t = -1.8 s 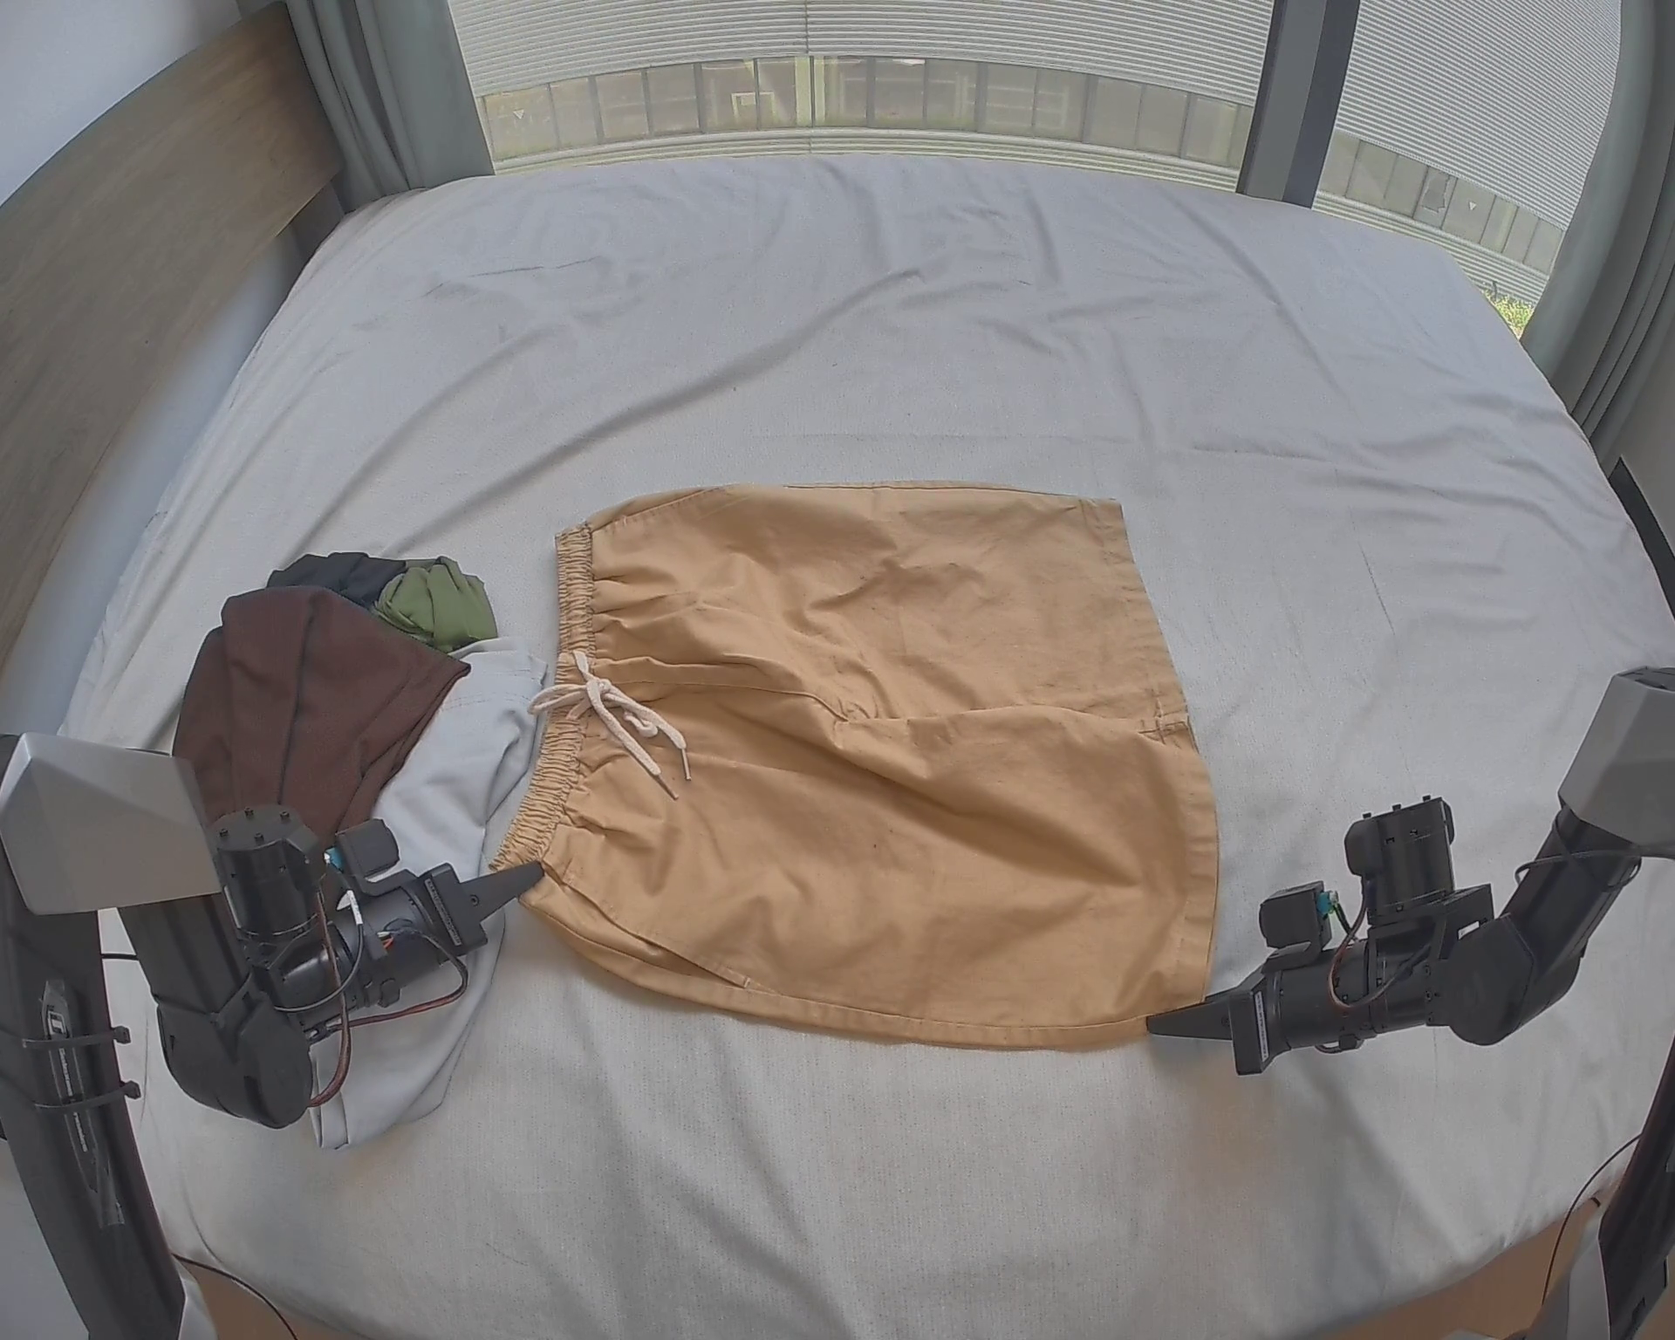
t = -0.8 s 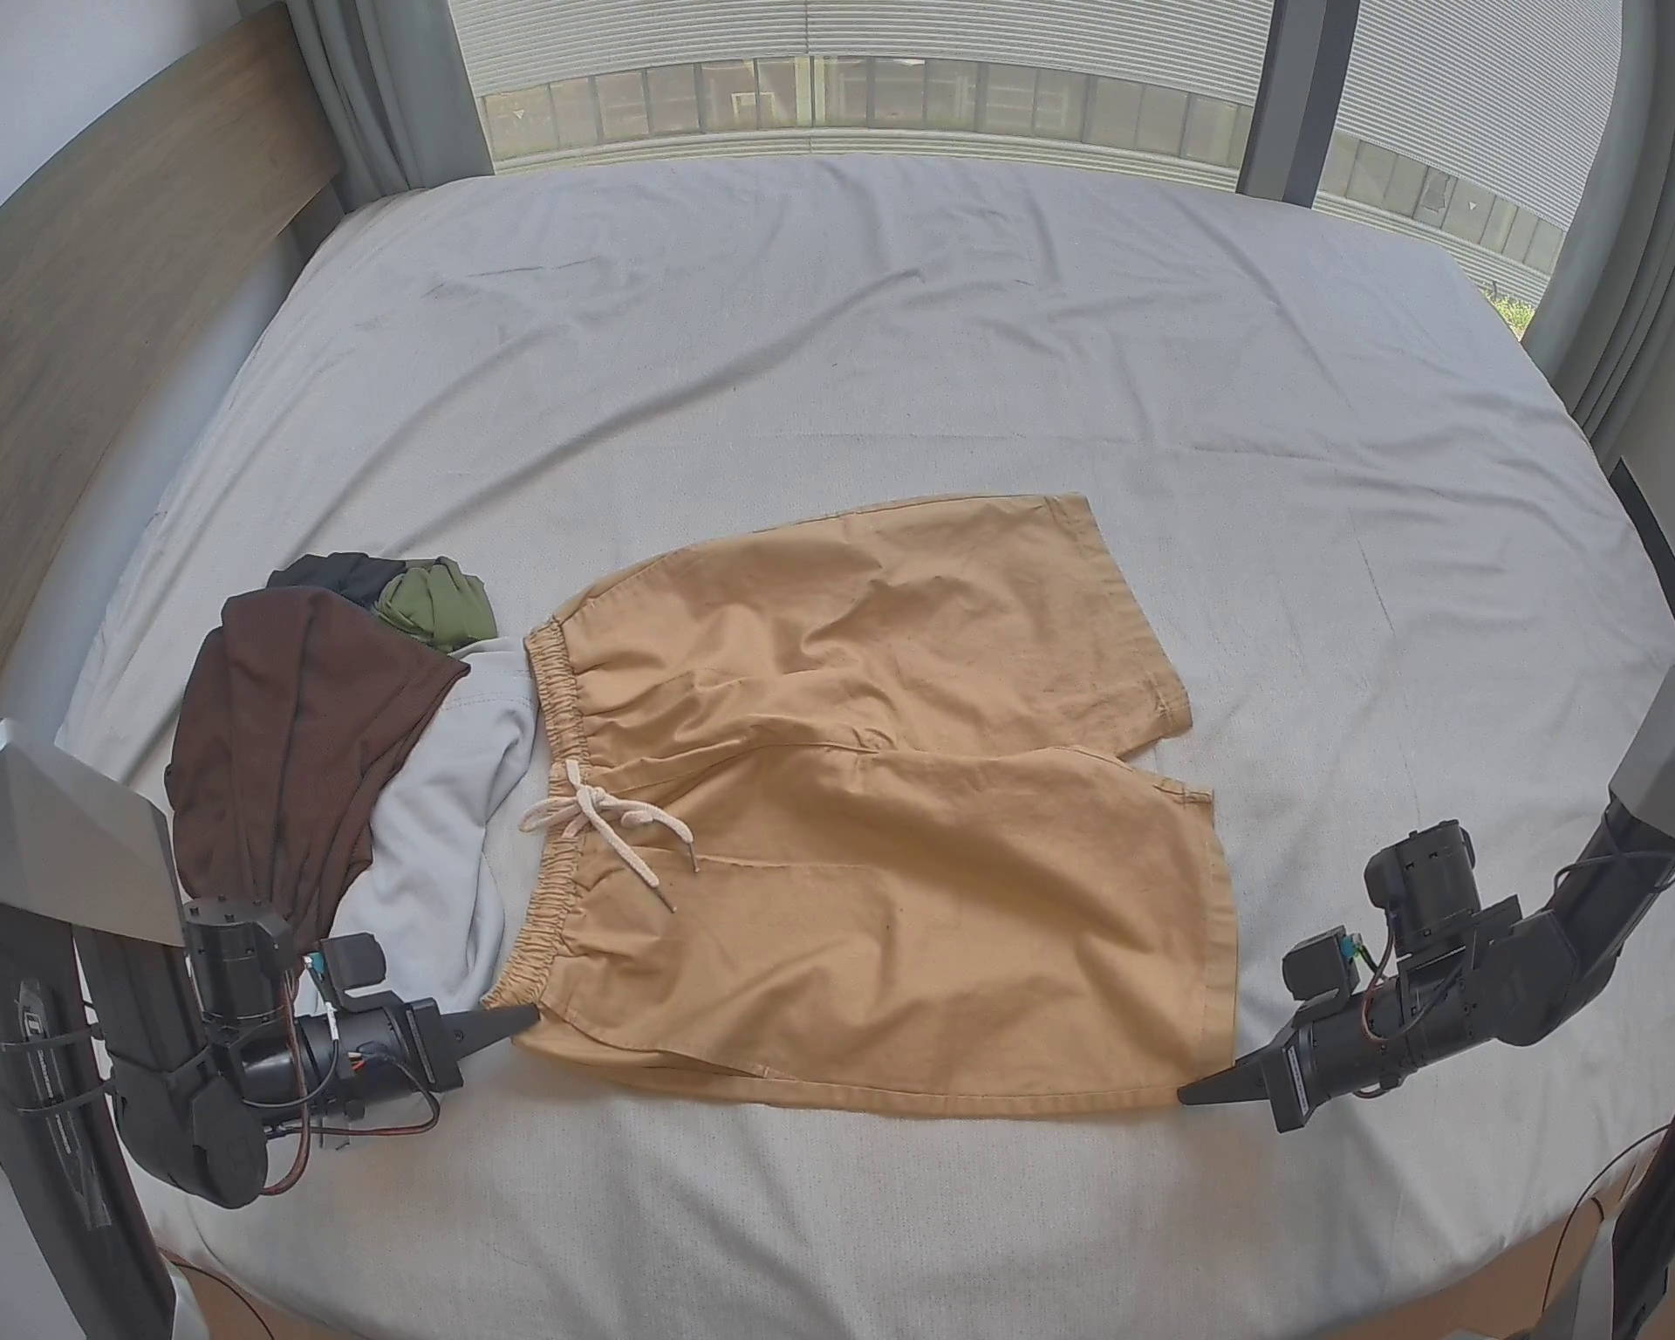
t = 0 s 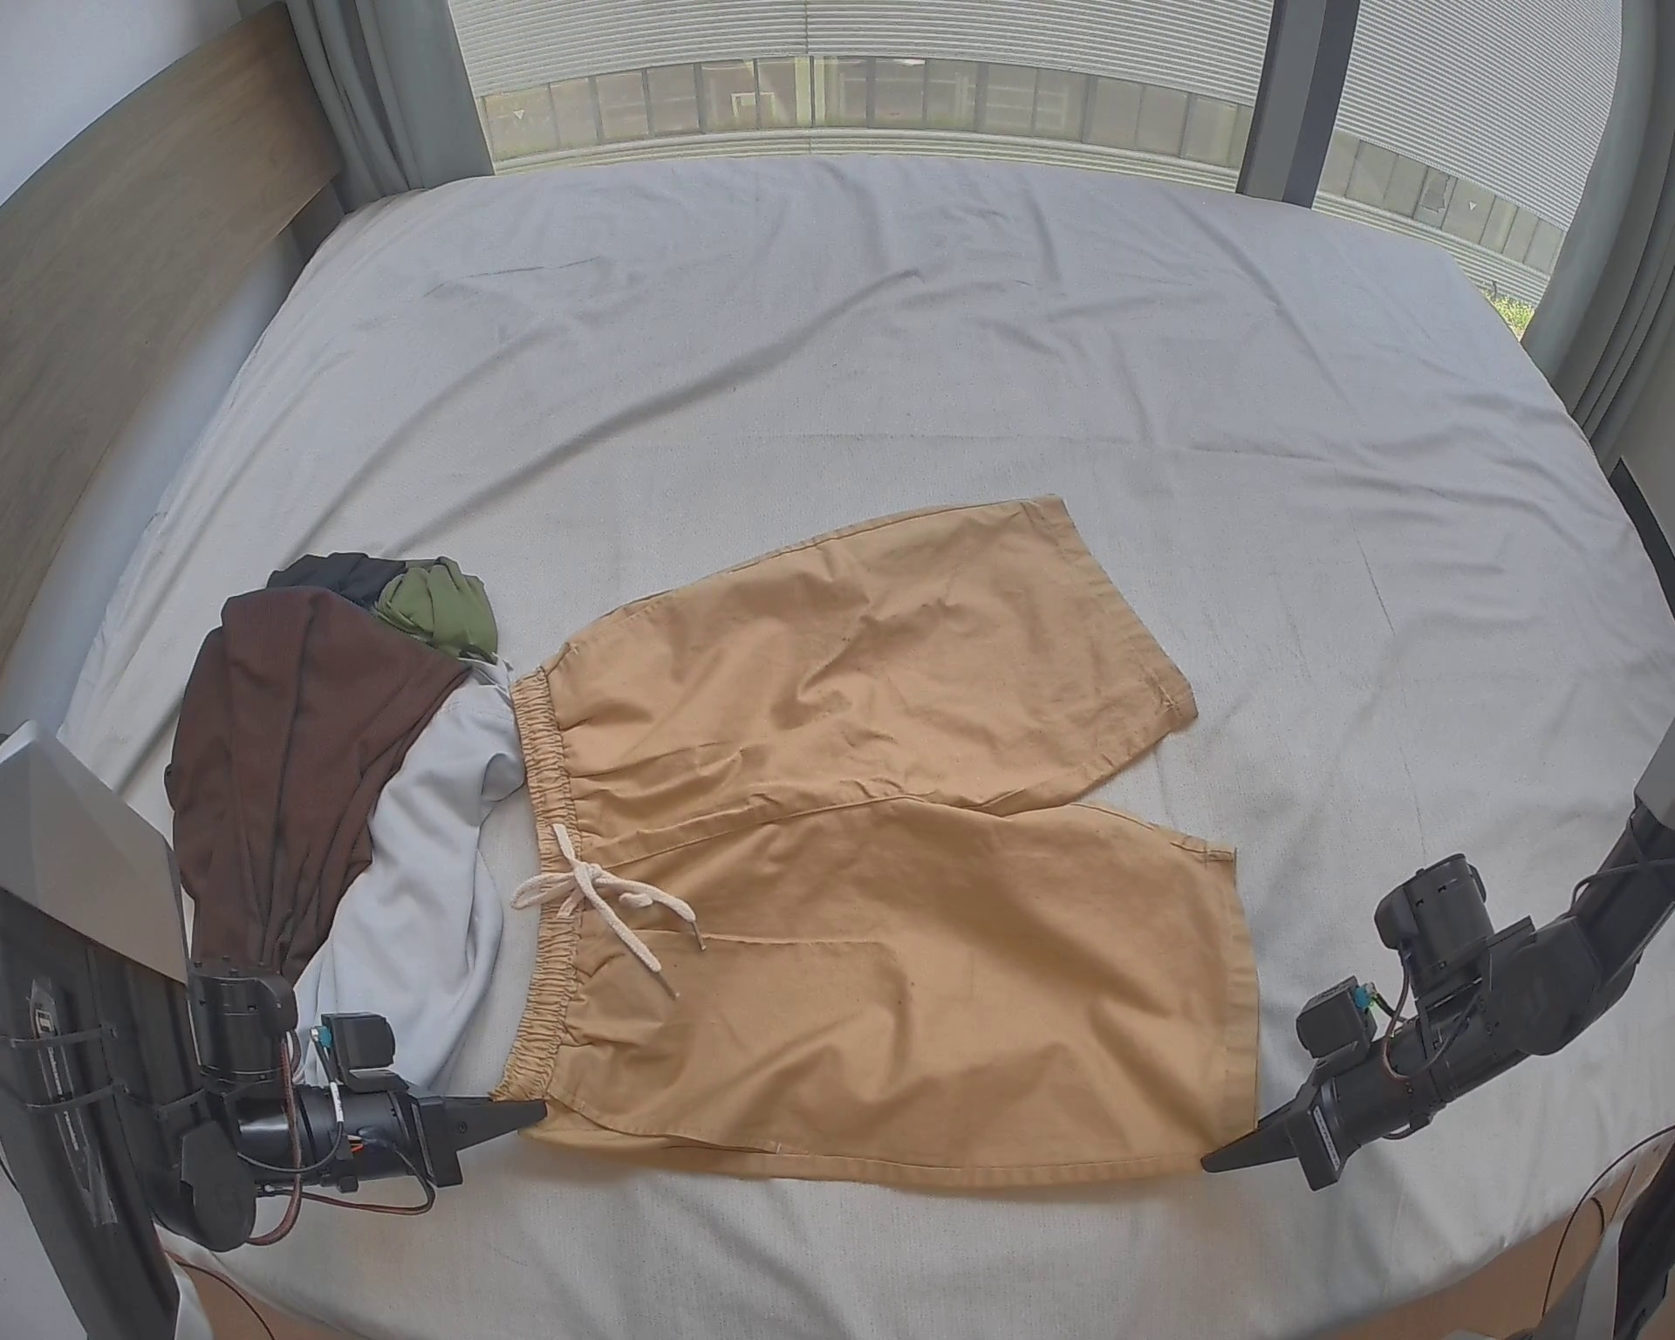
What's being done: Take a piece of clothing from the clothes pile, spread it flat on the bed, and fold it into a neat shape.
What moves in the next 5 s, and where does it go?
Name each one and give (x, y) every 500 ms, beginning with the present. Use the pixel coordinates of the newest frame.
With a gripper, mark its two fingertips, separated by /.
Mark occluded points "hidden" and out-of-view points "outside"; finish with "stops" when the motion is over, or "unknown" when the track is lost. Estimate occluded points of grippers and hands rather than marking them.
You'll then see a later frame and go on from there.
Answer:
tan drawstring shorts: (887, 869) (887, 872) (876, 828) (878, 796) (886, 767) (893, 741) (897, 720) (892, 705) (883, 693) (872, 692) (860, 691)
robot's left gripper: (537, 1109)/(542, 1111) (545, 1094)/(550, 1097) (536, 945)/(540, 945) (529, 882)/(532, 883) (515, 827)/(519, 826) (513, 801)/(517, 799) (515, 756)/(519, 753) (502, 716)/(506, 712) (492, 697)/(496, 693) stops
robot's right gripper: (1206, 1157)/(1210, 1153) (1193, 1114)/(1196, 1110) (1188, 987)/(1190, 984) (1188, 853)/(1191, 850) (1185, 793)/(1188, 791) (1179, 655)/(1183, 655) (1168, 579)/(1171, 580) (1144, 527)/(1147, 527) (1121, 480)/(1125, 480) (1096, 453)/(1100, 454) (1075, 472)/(1078, 473)

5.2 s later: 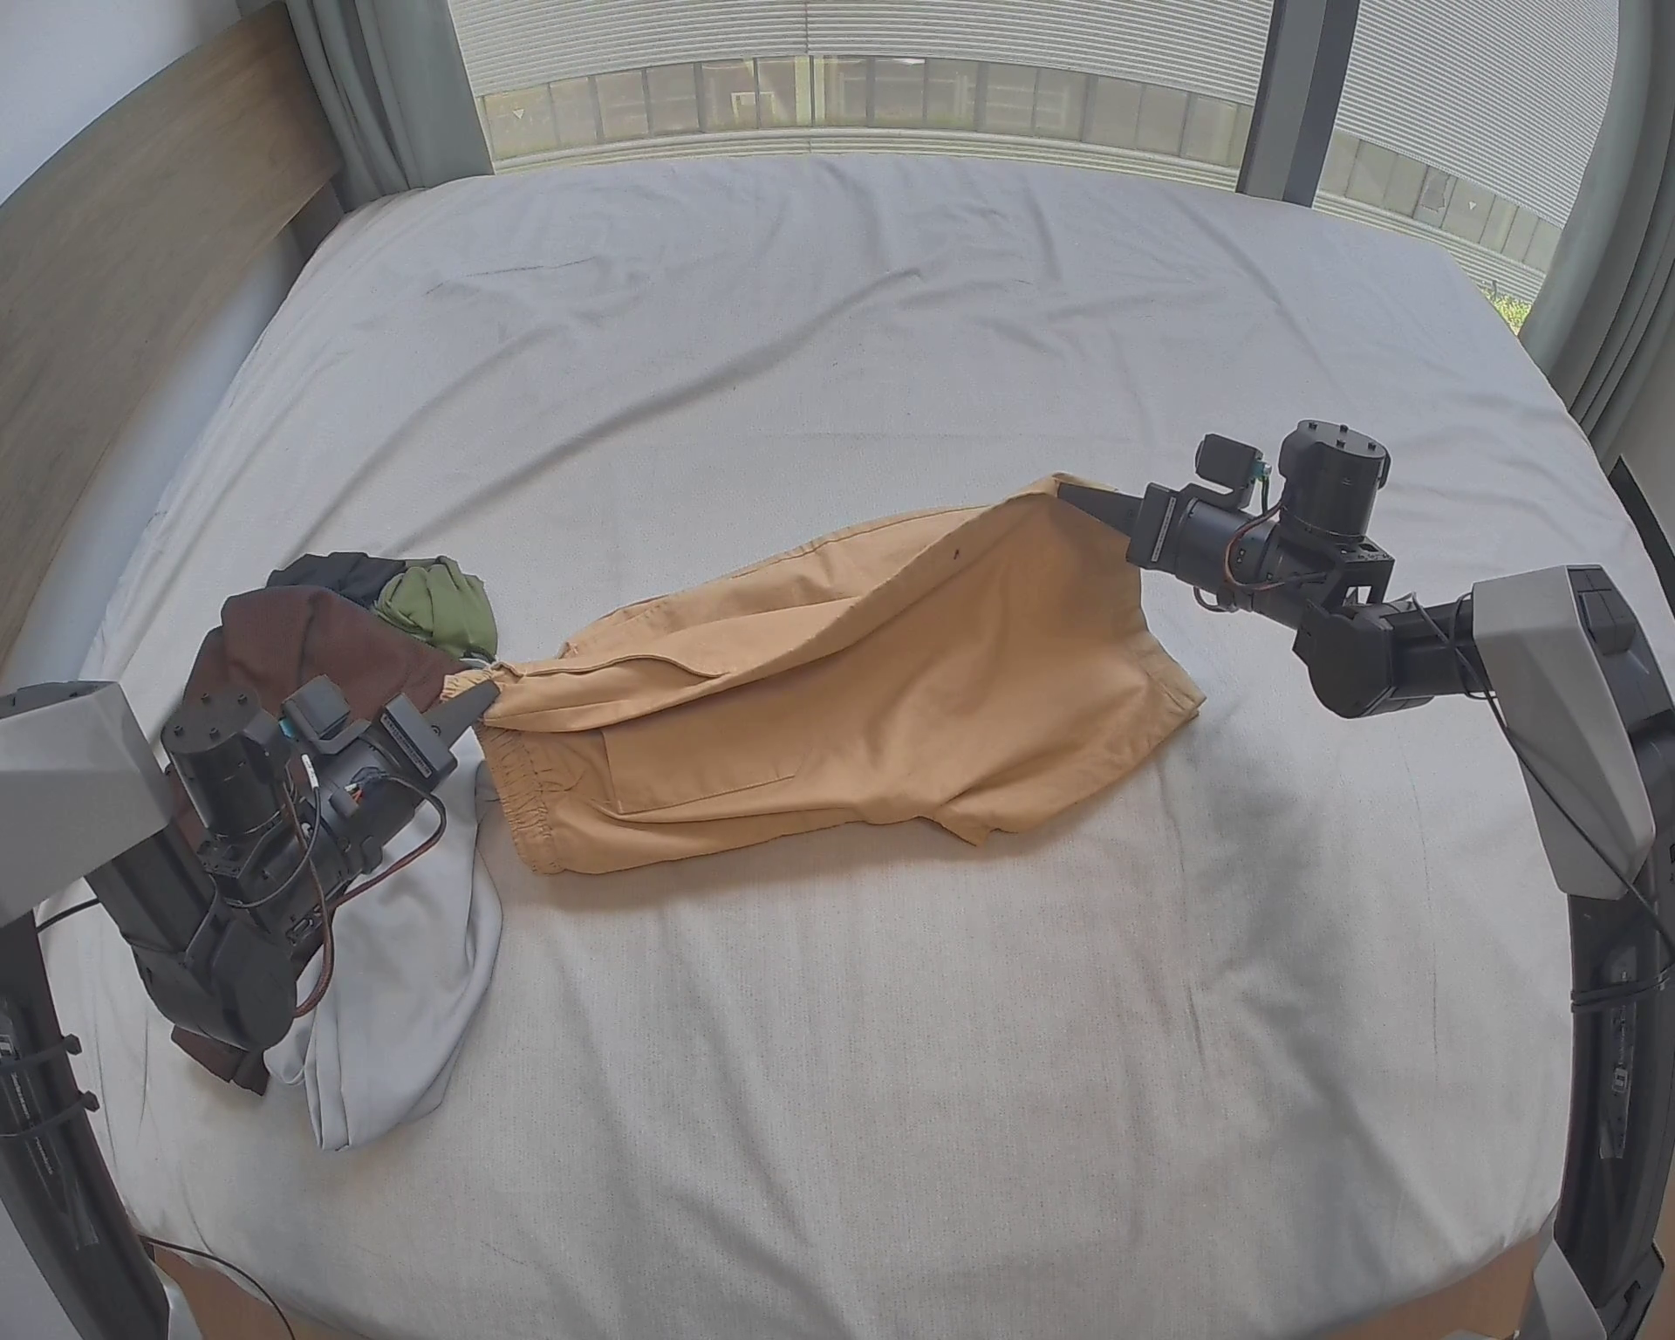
robot's left gripper: (484, 692)/(488, 687) (497, 704)/(501, 699) (486, 720)/(518, 685) (450, 676)/(502, 613) (470, 678)/(524, 615) (513, 686)/(570, 628) (528, 701)/(594, 655) (543, 713)/(612, 669) (558, 726)/(628, 683) (574, 736)/(647, 694) (572, 735)/(644, 693)
robot's right gripper: (1065, 484)/(1069, 485) (1081, 479)/(1084, 479) (1075, 472)/(1099, 478) (1063, 477)/(1128, 493) (1078, 600)/(1144, 617) (1084, 689)/(1149, 704) (1047, 747)/(1115, 757) (1026, 813)/(1097, 817) (1006, 780)/(1076, 789) (975, 729)/(1039, 753) (967, 739)/(1005, 752)

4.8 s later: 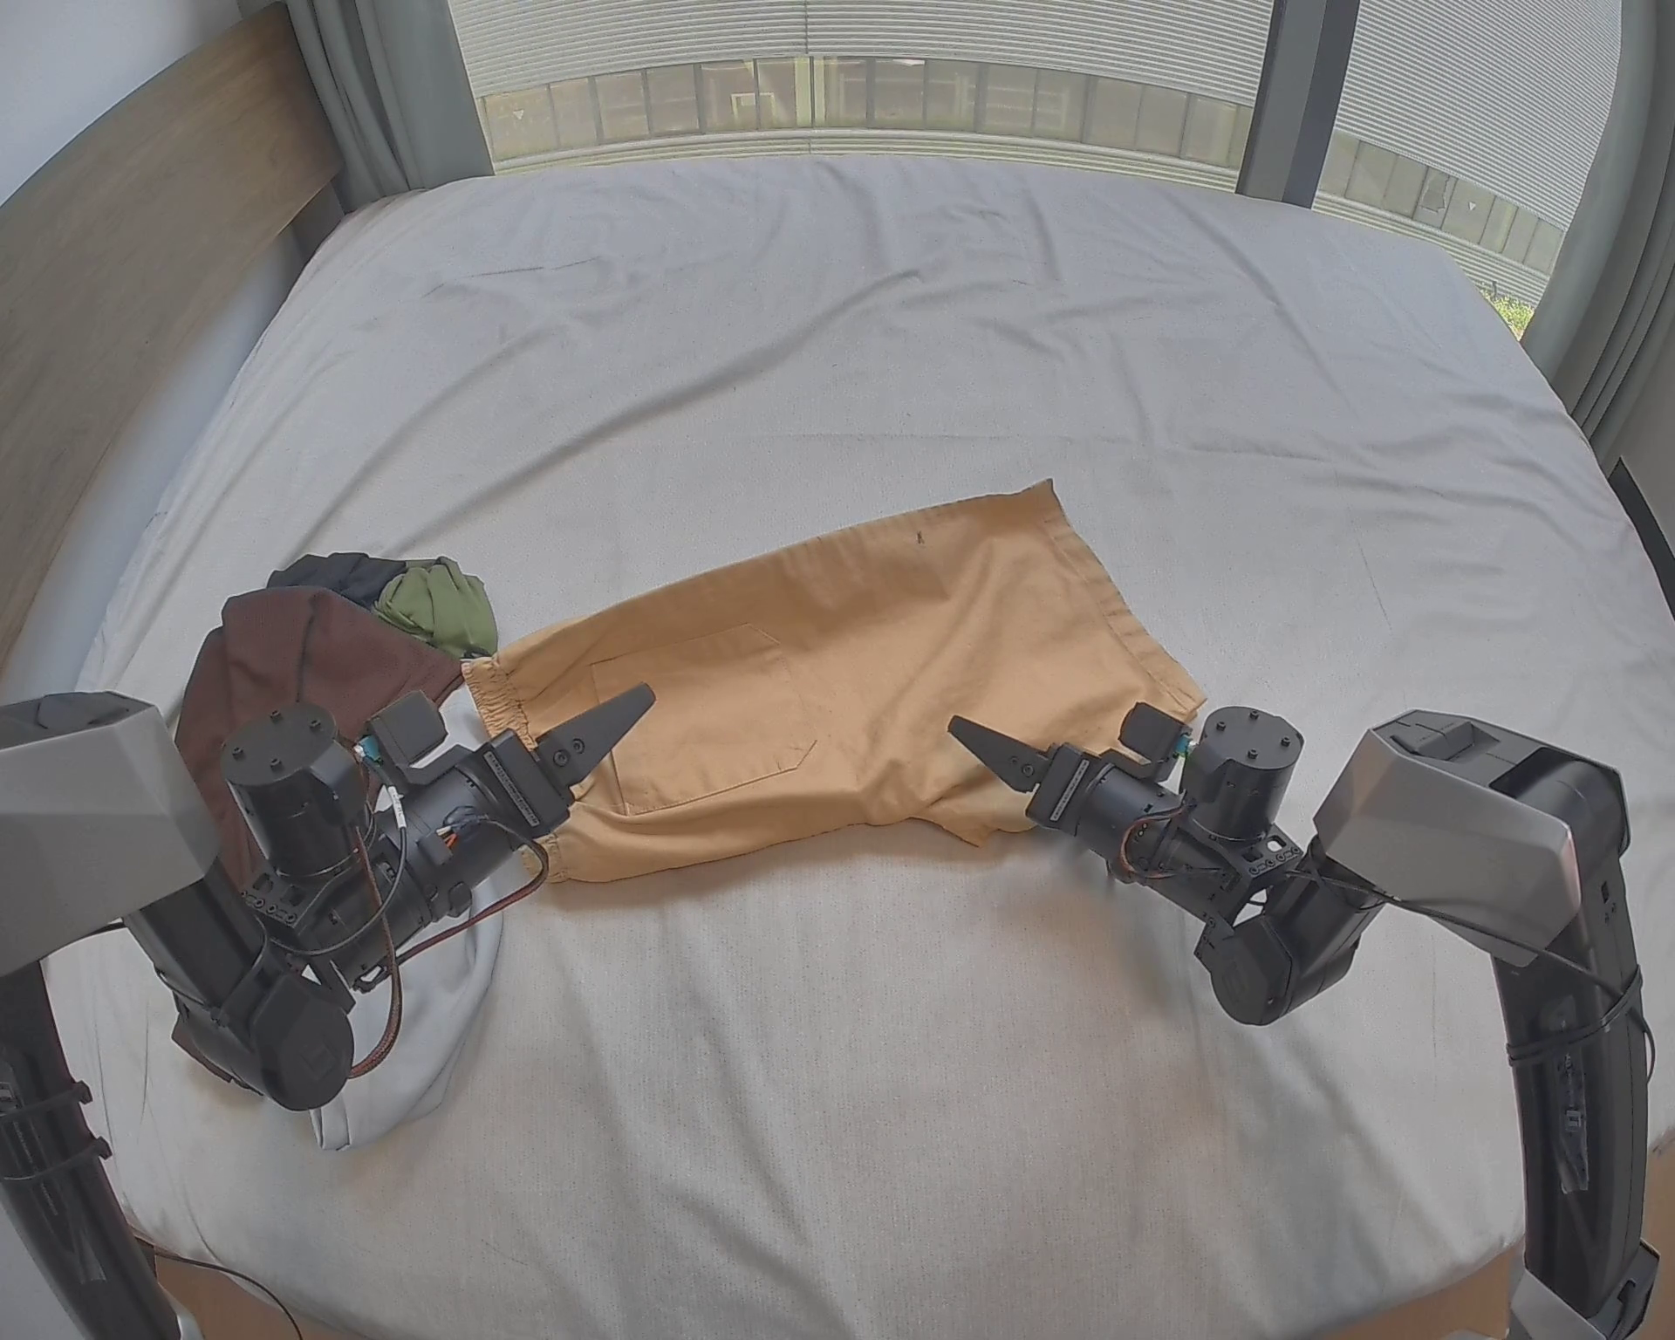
tan drawstring shorts: (848, 691) (851, 694) (890, 761) (929, 828) (968, 895) stops
robot's left gripper: (572, 736)/(645, 694) (570, 734)/(642, 692) (565, 728)/(635, 685) (561, 723)/(631, 678) (571, 740)/(643, 697) (579, 744)/(651, 703) (587, 767)/(661, 728) (592, 795)/(664, 760) (602, 817)/(672, 781) (607, 814)/(680, 772) (615, 816)/(689, 773)
robot's right gripper: (959, 722)/(1023, 745) (976, 755)/(980, 756) (1021, 812)/(1025, 813) (1099, 933)/(1104, 932) (1124, 984)/(1129, 984) (1039, 1089)/(1128, 1058) (950, 1151)/(1035, 1105) (924, 890)/(1000, 868) (1014, 739)/(1080, 741) (1013, 754)/(1080, 751) (1011, 759)/(1078, 755)

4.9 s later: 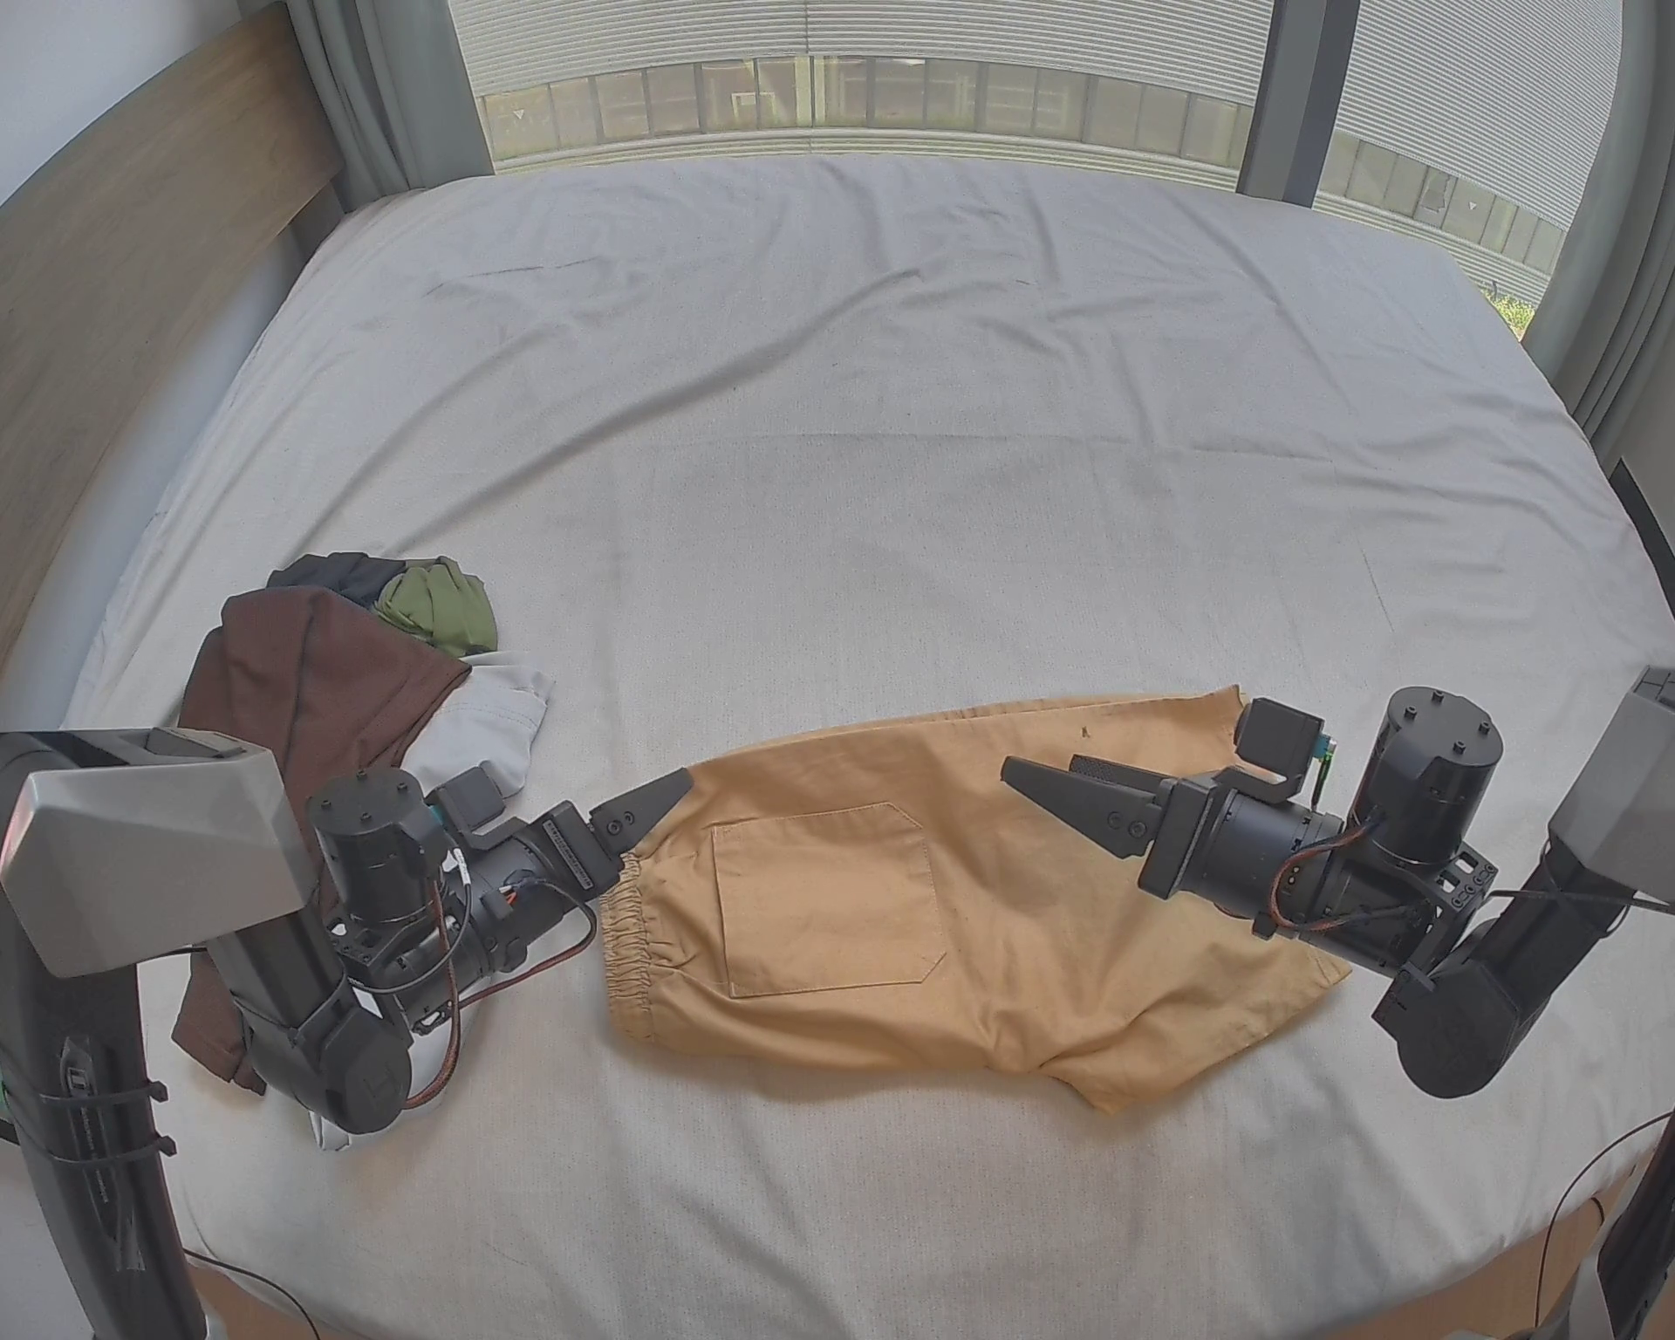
tan drawstring shorts: (974, 898) (974, 898) (974, 898) (974, 898) (974, 898) (974, 898) (971, 895) (939, 888) (884, 890) (833, 897) (873, 896)
robot's left gripper: (612, 822)/(686, 779) (590, 844)/(665, 801) (580, 921)/(657, 879) (620, 990)/(698, 949) (676, 1014)/(751, 964) (653, 941)/(721, 880) (659, 931)/(724, 866) (656, 875)/(664, 866) (564, 865)/(570, 858) (501, 850)/(506, 842) (651, 824)/(658, 818)
robot's right gripper: (1012, 758)/(1079, 754) (1008, 772)/(1077, 763) (1009, 779)/(1078, 769) (1004, 785)/(1074, 774) (1001, 791)/(1072, 779) (987, 814)/(1061, 797) (982, 821)/(1056, 803) (982, 821)/(1056, 802) (981, 828)/(1056, 807) (974, 839)/(1049, 817) (982, 815)/(1056, 793)

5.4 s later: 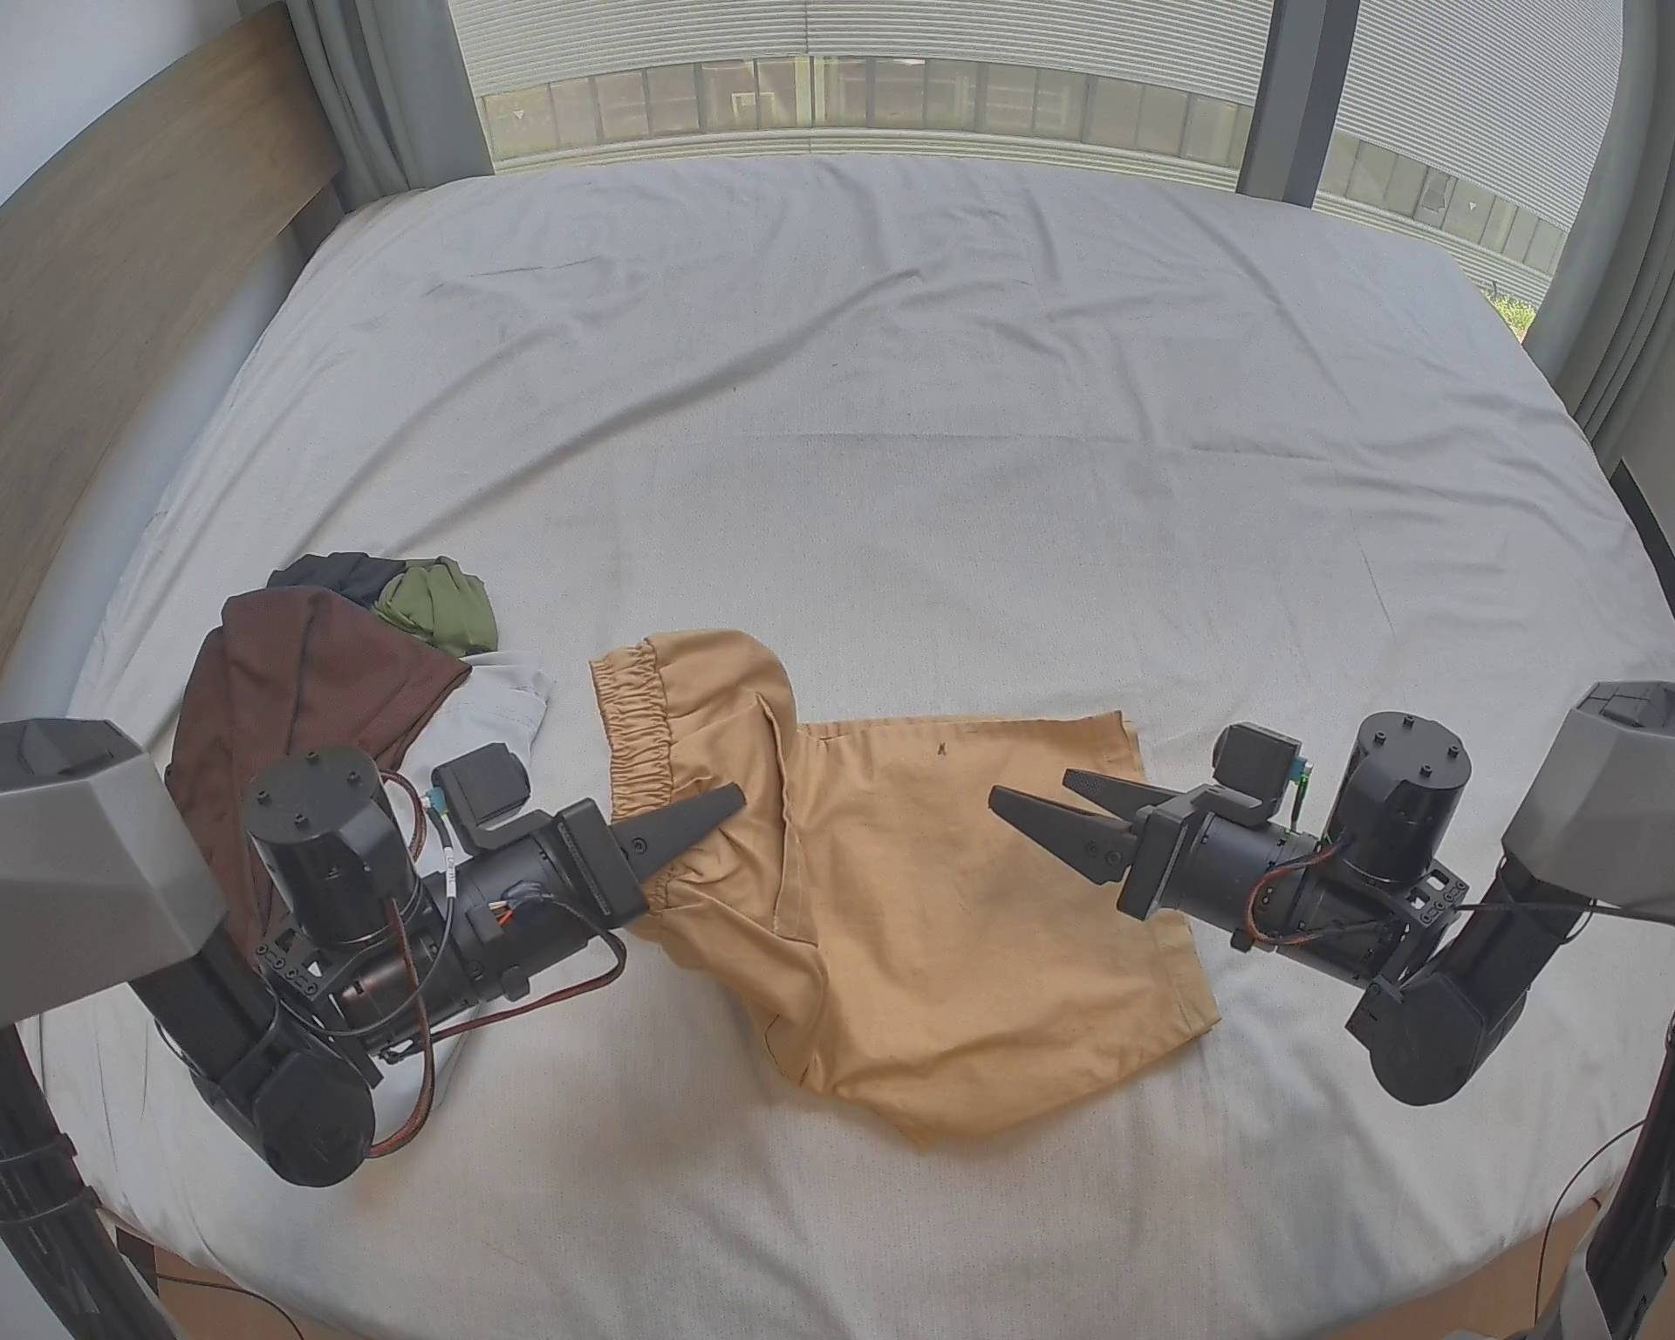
tan drawstring shorts: (906, 895) (946, 897) (986, 899) (1002, 907) (1004, 915) stops
robot's left gripper: (728, 799)/(736, 795) (824, 782)/(834, 777) (953, 803)/(964, 799) (986, 847)/(997, 845) (965, 865)/(1031, 852) (942, 857)/(1039, 835) (776, 803)/(863, 770) (612, 757)/(700, 745) (600, 777)/(694, 777) (625, 806)/(721, 812) (632, 810)/(729, 816)
robot's right gripper: (999, 786)/(1072, 768) (1113, 668)/(1178, 670) (1159, 616)/(1221, 625) (1163, 607)/(1225, 617) (1163, 605)/(1224, 616) (1164, 607)/(1225, 618) (1152, 619)/(1215, 627) (1096, 715)/(1167, 712) (1161, 851)/(1241, 822) (1185, 940)/(1265, 907) (1154, 989)/(1230, 959)

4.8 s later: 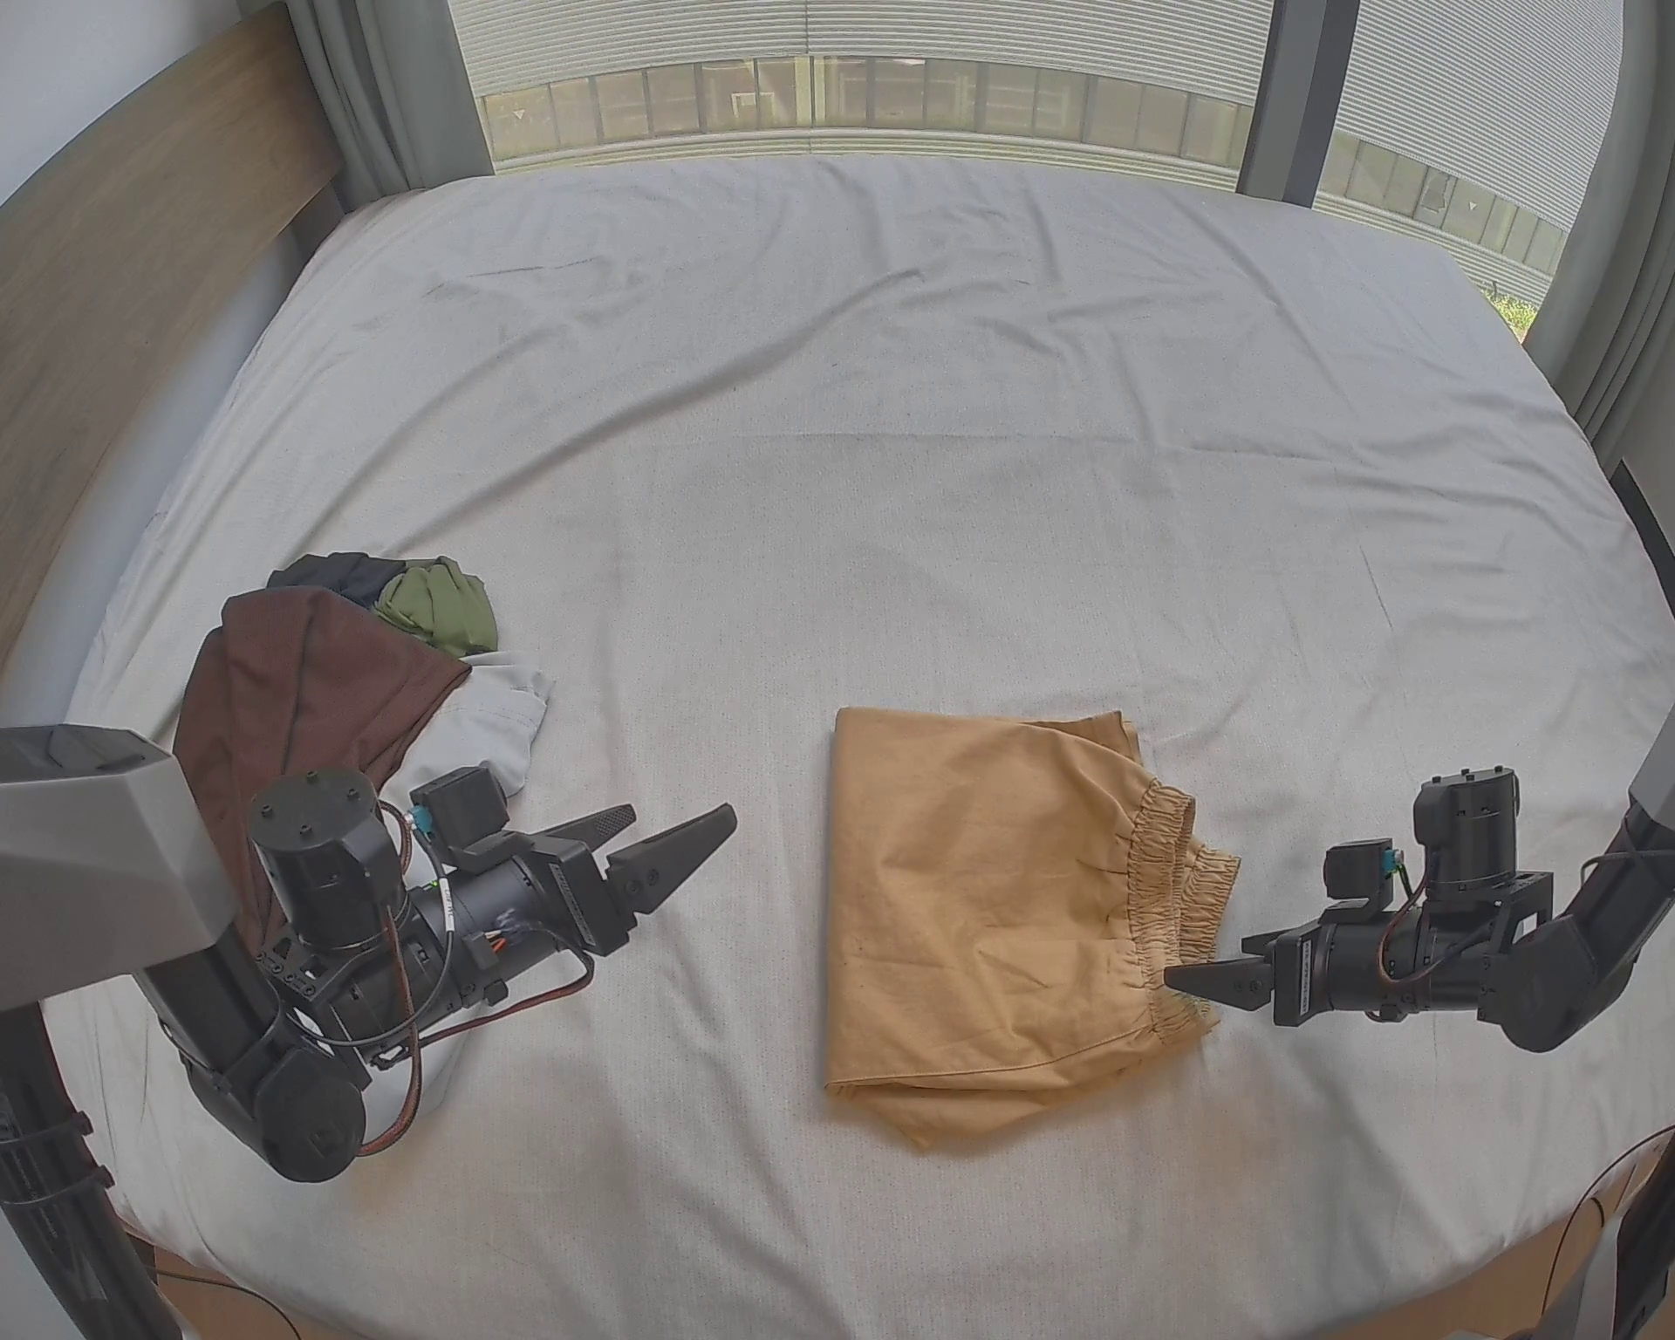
tan drawstring shorts: (1010, 919) (1010, 919) (1010, 919) (1005, 919) (989, 906) (960, 848) (945, 803) (943, 701) (932, 617) (915, 546) (906, 492)
robot's left gripper: (631, 810)/(727, 816) (631, 810)/(728, 816) (639, 815)/(737, 823) (640, 816)/(737, 824) (630, 803)/(727, 810) (603, 784)/(698, 787) (600, 785)/(695, 789) (600, 786)/(695, 790) (600, 795)/(695, 799) (612, 819)/(707, 827) (620, 826)/(717, 836)
robot's right gripper: (1170, 967)/(1246, 936) (1112, 1022)/(1189, 996) (1079, 974)/(1155, 961) (1107, 994)/(1121, 991) (1069, 953)/(1084, 947) (1040, 827)/(1053, 822) (1039, 747)/(1048, 742) (1028, 616)/(1036, 618) (1011, 529)/(1020, 534) (979, 456)/(989, 463) (946, 409)/(957, 417)

